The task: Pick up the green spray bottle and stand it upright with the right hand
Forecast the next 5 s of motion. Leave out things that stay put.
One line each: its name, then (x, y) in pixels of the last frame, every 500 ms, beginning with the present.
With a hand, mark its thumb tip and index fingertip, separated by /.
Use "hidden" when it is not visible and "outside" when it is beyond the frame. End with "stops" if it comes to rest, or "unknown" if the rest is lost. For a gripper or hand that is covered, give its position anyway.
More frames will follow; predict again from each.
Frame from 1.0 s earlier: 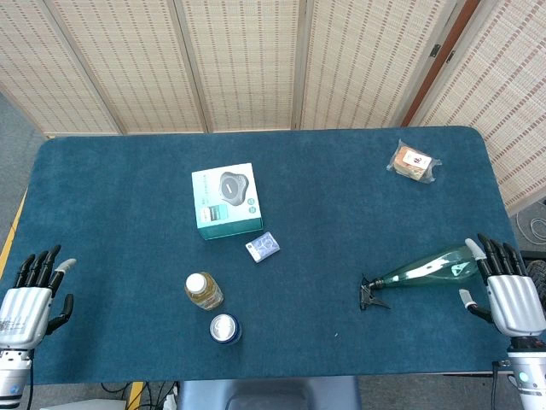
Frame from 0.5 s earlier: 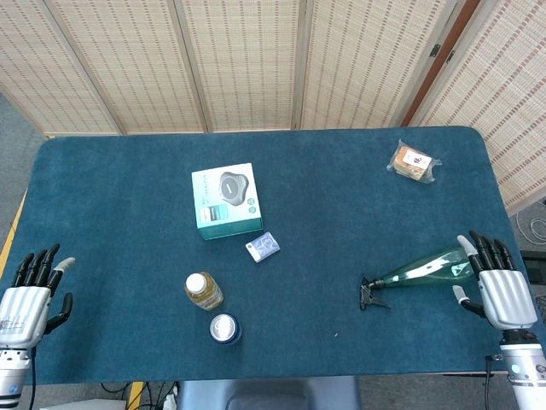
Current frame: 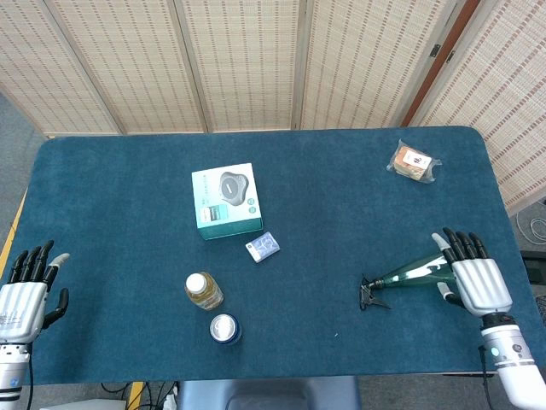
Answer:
green spray bottle: (432, 271) (432, 271) (432, 271) (432, 271) (432, 271) (432, 271) (433, 279) (431, 280) (423, 269) (414, 258) (409, 251)
left robot hand: (65, 290)/(68, 255) (64, 287)/(67, 252) (54, 287)/(55, 251) (47, 285)/(48, 250) (48, 287)/(48, 252) (47, 290)/(49, 255) (48, 289)/(49, 255) (44, 287)/(44, 253) (38, 285)/(38, 251) (37, 286)/(37, 251) (41, 287)/(42, 253)
right robot hand: (440, 284)/(434, 235) (425, 286)/(411, 240) (411, 289)/(392, 246) (401, 292)/(381, 252) (399, 293)/(381, 256) (392, 291)/(377, 261) (390, 288)/(378, 264) (386, 284)/(376, 261) (382, 271)/(373, 247) (383, 258)/(379, 232) (388, 247)/(392, 220)

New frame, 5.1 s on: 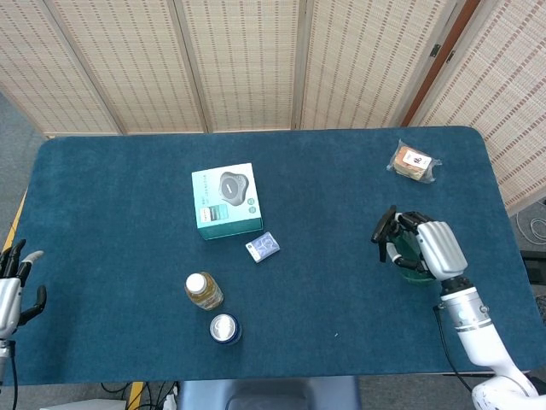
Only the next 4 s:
green spray bottle: (408, 249) (392, 251) (390, 253) (383, 265) (382, 265) (379, 268) stops
left robot hand: (42, 287)/(43, 253) (37, 290)/(37, 255) (35, 292)/(36, 259) (32, 295)/(33, 261) (32, 295)/(32, 261) (33, 295)/(34, 261) (40, 291)/(41, 258) (39, 289)/(40, 255) (43, 288)/(44, 254)
right robot hand: (389, 245)/(395, 217) (382, 249)/(376, 225) (399, 249)/(393, 225) (392, 261)/(384, 238) (385, 265)/(381, 235) (383, 267)/(386, 224) (386, 274)/(398, 220) (404, 283)/(411, 230) (434, 295)/(433, 244)

